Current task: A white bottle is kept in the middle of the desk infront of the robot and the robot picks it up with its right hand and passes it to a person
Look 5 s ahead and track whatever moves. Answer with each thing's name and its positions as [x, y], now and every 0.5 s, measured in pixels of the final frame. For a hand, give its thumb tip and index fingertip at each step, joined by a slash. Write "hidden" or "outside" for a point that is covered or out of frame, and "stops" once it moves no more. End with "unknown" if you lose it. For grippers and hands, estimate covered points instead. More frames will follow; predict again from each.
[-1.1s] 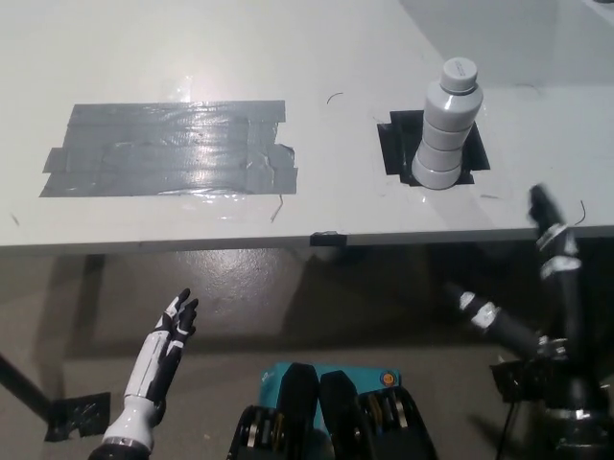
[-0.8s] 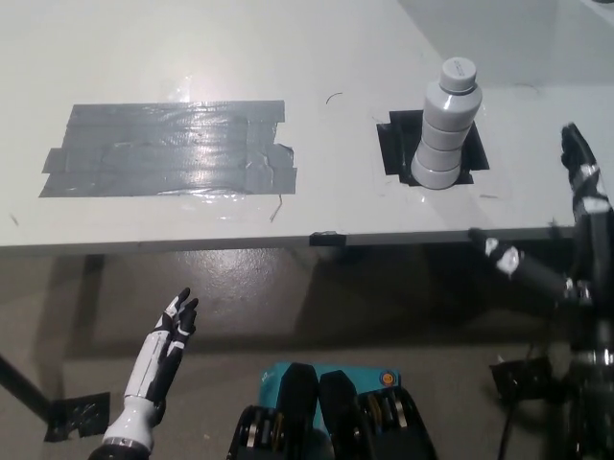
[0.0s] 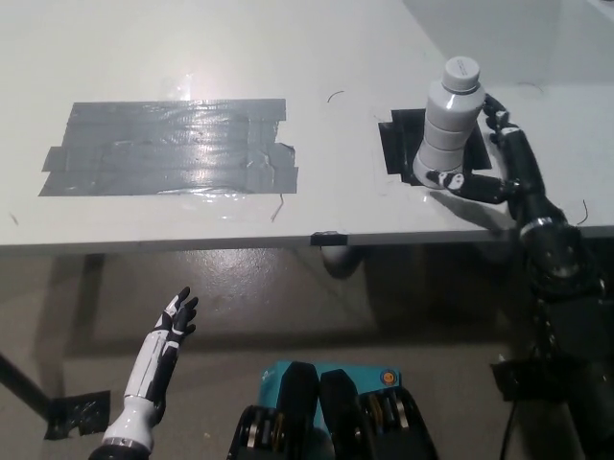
white plastic bottle: [449, 123] [445, 120] [467, 94] [442, 76] [371, 71] [330, 77] [326, 83] [320, 80] hidden hidden hidden
left robot hand: [190, 305]/[187, 287] [191, 305]/[187, 287] [195, 302]/[189, 281] [197, 301]/[189, 276] [201, 303]/[191, 276] [208, 306]/[193, 277] [214, 310]/[196, 279] [216, 309]/[198, 279] [218, 309]/[198, 277] [218, 313]/[198, 282] [218, 317]/[198, 286]
right robot hand: [428, 175]/[485, 96] [413, 173]/[451, 121] [436, 120]/[466, 95] [412, 95]/[434, 80] [345, 94]/[368, 73] [306, 103]/[331, 77] [303, 110]/[329, 81] [293, 116]/[338, 67] [301, 115]/[349, 42] [345, 170]/[399, 82] [399, 265]/[463, 174]

